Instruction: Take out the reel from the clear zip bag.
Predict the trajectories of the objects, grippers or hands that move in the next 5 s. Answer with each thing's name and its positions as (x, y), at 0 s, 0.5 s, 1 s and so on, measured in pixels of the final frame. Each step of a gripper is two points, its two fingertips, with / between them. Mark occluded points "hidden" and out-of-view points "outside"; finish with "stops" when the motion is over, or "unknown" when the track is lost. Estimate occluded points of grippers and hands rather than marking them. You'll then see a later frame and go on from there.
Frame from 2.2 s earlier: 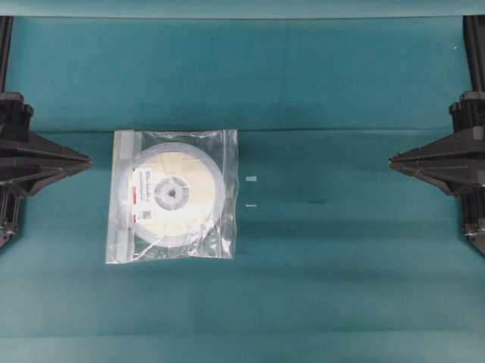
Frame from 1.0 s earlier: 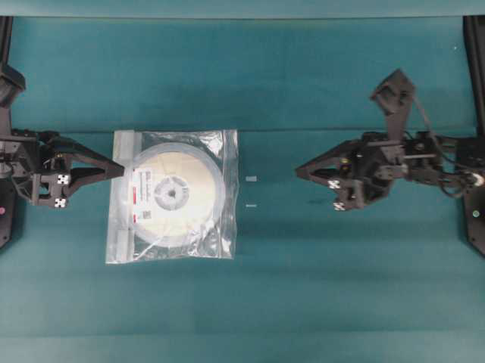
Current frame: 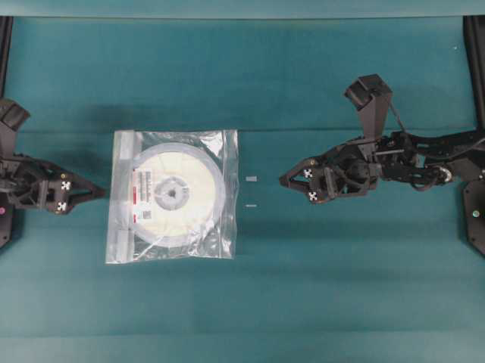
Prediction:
white component reel: (172, 194) (172, 194) (177, 195) (181, 196) (182, 196) (182, 196) (182, 196) (182, 196) (181, 196) (176, 198) (175, 198)
robot's left gripper: (91, 178)/(107, 192) (102, 178)/(120, 192) (117, 179)/(134, 191) (128, 184)/(128, 184) stops
robot's right gripper: (277, 179)/(304, 168) (276, 179)/(303, 168) (276, 181)/(303, 170) (276, 184)/(304, 174) (240, 193)/(272, 184) (218, 193)/(249, 184) (232, 196)/(263, 187) (216, 185)/(246, 178) (209, 189)/(238, 182) (200, 194)/(226, 187) (191, 192)/(216, 185)

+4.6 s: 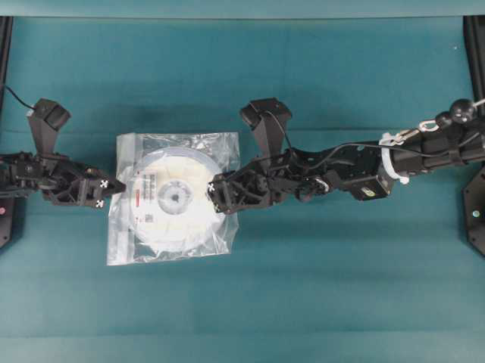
white component reel: (175, 198) (175, 198) (191, 198) (206, 198) (226, 197) (248, 197) (268, 196) (287, 194) (296, 194) (301, 195) (302, 196)
robot's right gripper: (198, 194)/(225, 186) (195, 193)/(217, 186) (220, 189)/(224, 188) (241, 189)/(244, 188) (266, 189)/(269, 188) (287, 190)/(291, 190) (312, 191)/(315, 191) (331, 188)/(334, 187) (337, 190)/(340, 189) (344, 192)/(347, 192) (345, 194)/(348, 193)

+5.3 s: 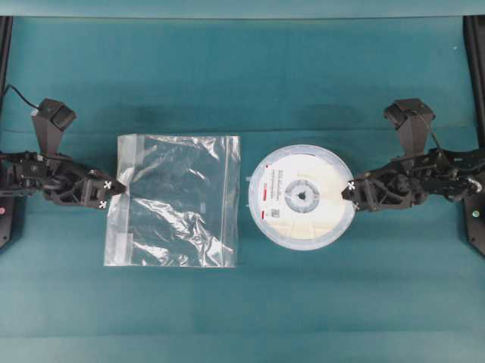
robot's left gripper: (124, 186)/(124, 186) (127, 185)/(127, 185) (118, 176)/(139, 194) (109, 172)/(130, 191) (95, 154)/(110, 183) (83, 139)/(91, 180) (83, 145)/(83, 195) (80, 141)/(79, 193) (79, 138)/(77, 191) stops
robot's right gripper: (341, 195)/(352, 192) (331, 201)/(362, 195) (331, 207)/(362, 200) (343, 205)/(371, 198) (353, 199)/(373, 184) (364, 198)/(374, 161) (366, 197)/(369, 145) (373, 194)/(373, 139) (376, 196)/(376, 140) stops

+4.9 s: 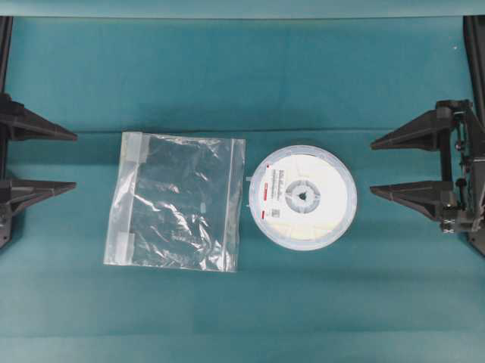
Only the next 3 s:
robot's right gripper: (377, 198)/(376, 142) (384, 195)/(383, 138) (388, 193)/(387, 135) stops

